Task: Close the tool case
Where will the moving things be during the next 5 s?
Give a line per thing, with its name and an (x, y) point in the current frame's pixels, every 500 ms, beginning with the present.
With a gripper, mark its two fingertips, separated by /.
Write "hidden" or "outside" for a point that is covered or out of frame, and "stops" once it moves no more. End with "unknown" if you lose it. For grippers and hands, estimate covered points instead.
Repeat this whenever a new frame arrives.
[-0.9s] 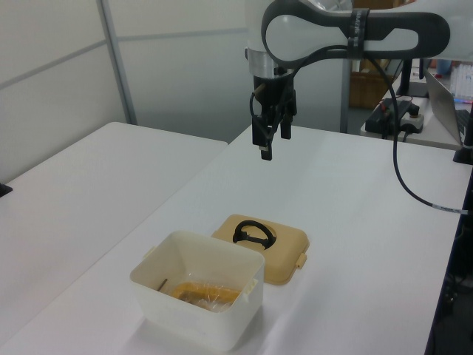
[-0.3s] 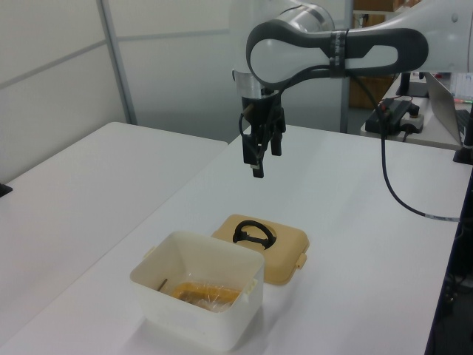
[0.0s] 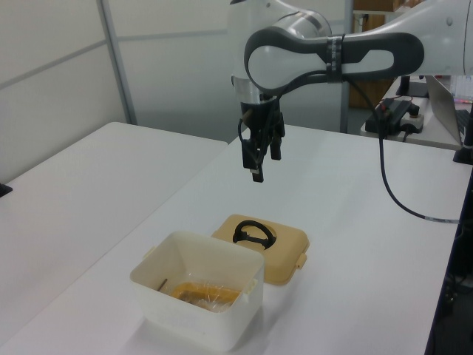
tan lid with black handle: (259, 247) (259, 247) (259, 247) (259, 247) (259, 247) (260, 244) (265, 226) (271, 191) (258, 194) (234, 222) (213, 246)
gripper: (276, 161)/(259, 181) (275, 181)/(258, 202) (272, 200)/(256, 220) (272, 211)/(256, 232) (261, 224)/(253, 238) (257, 228)/(256, 230) (265, 206)/(264, 208) (274, 168)/(272, 170) (258, 170)/(255, 172) (234, 195)/(231, 197) (212, 220)/(209, 222)

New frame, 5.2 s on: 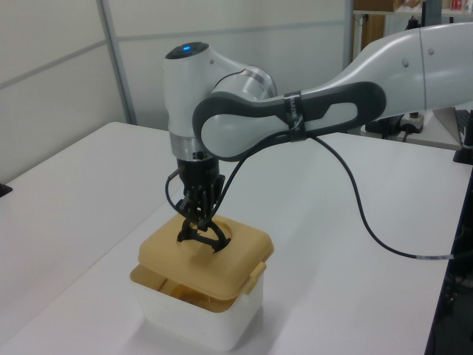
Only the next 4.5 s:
tan lid with black handle: (206, 254) (195, 266) (195, 266) (196, 267) (199, 266) stops
gripper: (206, 226)/(203, 229) (194, 236)/(191, 239) (194, 236)/(191, 239) (195, 238)/(192, 241) (197, 235)/(194, 238) (202, 233)/(195, 241) (214, 203)/(194, 226) (257, 141)/(234, 161) (277, 130)/(255, 150) (289, 128)/(268, 147)

